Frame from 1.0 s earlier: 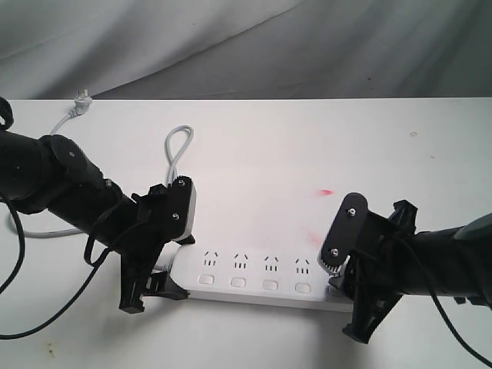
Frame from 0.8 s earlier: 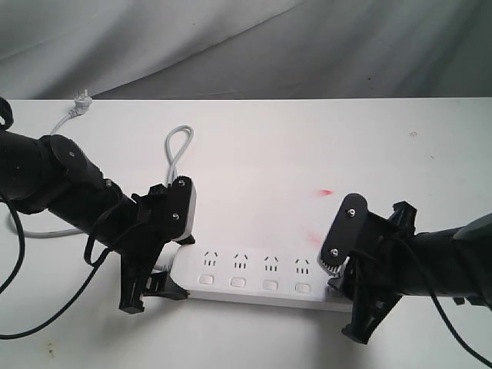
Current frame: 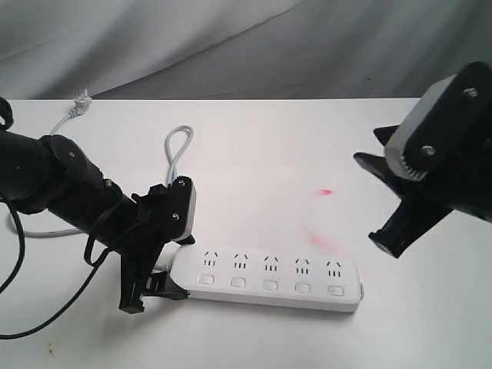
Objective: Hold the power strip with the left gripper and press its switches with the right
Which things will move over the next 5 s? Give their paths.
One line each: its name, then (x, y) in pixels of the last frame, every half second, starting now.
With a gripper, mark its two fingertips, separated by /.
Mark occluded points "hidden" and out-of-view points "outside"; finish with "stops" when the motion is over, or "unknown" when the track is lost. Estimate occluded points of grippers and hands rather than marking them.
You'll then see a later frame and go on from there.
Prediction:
robot's left gripper: (194, 246)/(186, 296) (194, 246)/(186, 296) (194, 246)/(186, 296) (194, 246)/(186, 296) (194, 246)/(186, 296) (194, 246)/(186, 296) (194, 246)/(186, 296) (194, 246)/(186, 296) (194, 246)/(186, 296) (194, 246)/(186, 296) (195, 237)/(184, 307)
robot's right gripper: (363, 158)/(382, 137) (404, 152)/(404, 152) (434, 162)/(434, 162) outside outside outside outside outside outside stops

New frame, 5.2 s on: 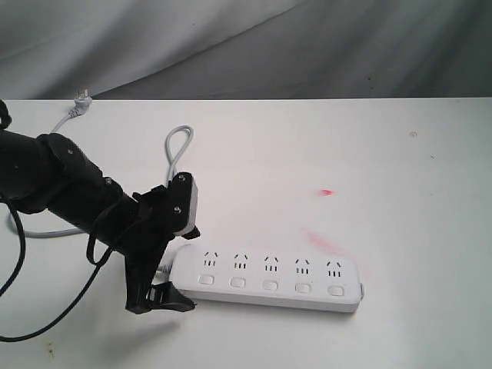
robot's left gripper: (200, 237)/(193, 307) (188, 68)/(230, 145) outside/(181, 27) (141, 50)/(141, 51) (120, 48)/(120, 49) outside outside outside outside stops

